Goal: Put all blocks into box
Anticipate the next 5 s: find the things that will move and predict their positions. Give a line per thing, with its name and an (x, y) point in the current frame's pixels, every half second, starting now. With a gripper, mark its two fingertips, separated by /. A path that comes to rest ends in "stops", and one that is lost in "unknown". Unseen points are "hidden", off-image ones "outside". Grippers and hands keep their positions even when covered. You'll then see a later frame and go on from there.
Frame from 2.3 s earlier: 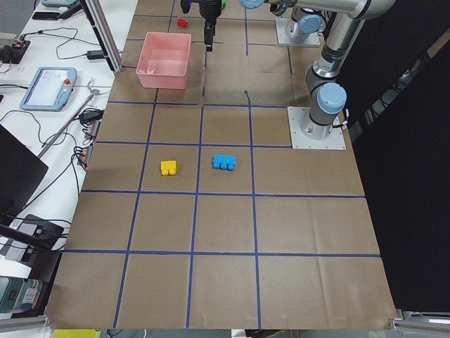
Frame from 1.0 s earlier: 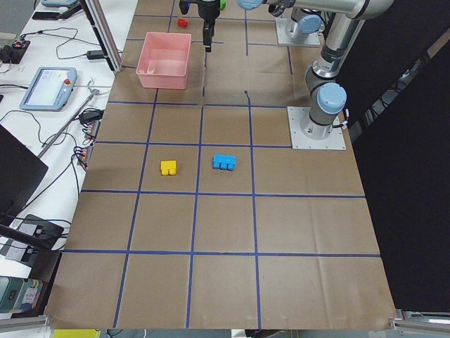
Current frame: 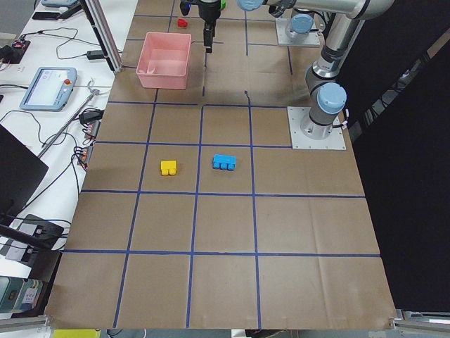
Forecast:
blue block: (224, 163) (224, 163) (224, 163) (224, 163) (224, 163) (224, 163) (224, 163) (224, 164) (219, 156) (213, 146) (197, 120)
robot's left gripper: (210, 53)/(213, 38) (211, 75)/(212, 59) (209, 117)/(213, 99) (209, 143)/(217, 125) (213, 158)/(220, 141) (221, 164)/(226, 147) (221, 169)/(226, 152) (223, 173)/(228, 156) (224, 167)/(226, 161) (214, 153)/(215, 150) (194, 125)/(194, 122)
robot's right gripper: outside outside outside outside (218, 5)/outside (218, 9)/(224, 2) (220, 9)/(224, 4) (216, 0)/outside outside outside (181, 17)/(185, 11)

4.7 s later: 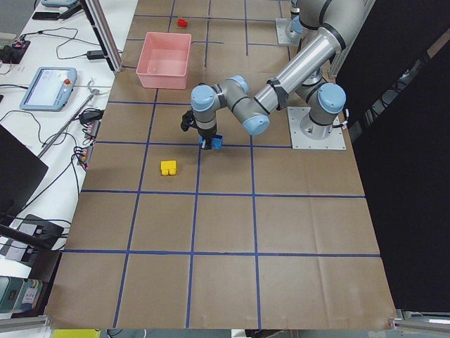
blue block: (210, 142) (189, 108) (173, 82) (171, 79) (169, 77) hidden hidden hidden hidden hidden hidden
yellow block: (168, 168) (168, 168) (168, 168) (168, 168) (168, 168) (168, 168) (168, 168) (168, 167) (167, 165) (166, 163) (162, 146)
green block: hidden hidden (179, 12) (178, 9) (178, 9) (178, 24) (178, 40) (178, 55) stops
robot's left gripper: (208, 146)/(209, 143) (184, 110)/(185, 107) (169, 76)/(169, 74) (167, 68)/(166, 65) (166, 75)/(164, 62) (164, 100)/(164, 86) (164, 144)/(165, 128) (166, 173)/(169, 156) (169, 177)/(171, 163) (168, 171)/(170, 160) (162, 137)/(164, 126)
robot's right gripper: (185, 1)/outside (180, 21)/(183, 16) (178, 14)/(181, 9) (178, 12)/(181, 6) (178, 11)/(180, 6) (178, 26)/(181, 20) (175, 45)/(179, 40) (170, 46)/(175, 38) (168, 40)/(173, 32) (167, 21)/(172, 14) (178, 15)/(183, 7)

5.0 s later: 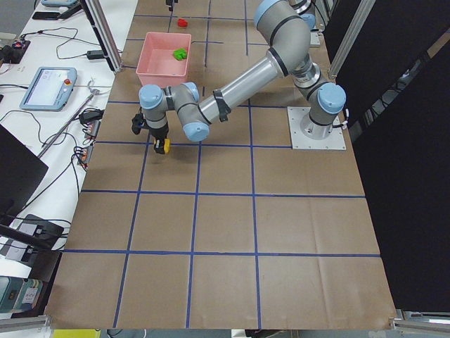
yellow block: (162, 145) (161, 107) (161, 68) (168, 67) (174, 68) stops
red block: (182, 23) hidden hidden hidden hidden hidden (168, 16) (169, 35) (169, 44) (172, 51) (174, 58)
robot's left gripper: (162, 134)/(163, 124) (163, 90)/(160, 81) (170, 68)/(164, 60) (173, 64)/(165, 50) (182, 61)/(177, 47) (193, 57)/(194, 43) (200, 50)/(202, 35) (205, 53)/(207, 38) stops
robot's right gripper: (179, 15)/(184, 7) (182, 23)/(187, 16) (182, 27)/(188, 20) (184, 28)/(187, 23) (183, 26)/(185, 23) (174, 10)/(176, 8) (170, 16)/(172, 13) (173, 42)/(175, 38) (171, 44)/(176, 35) (170, 37)/(175, 28) (179, 15)/(182, 6)

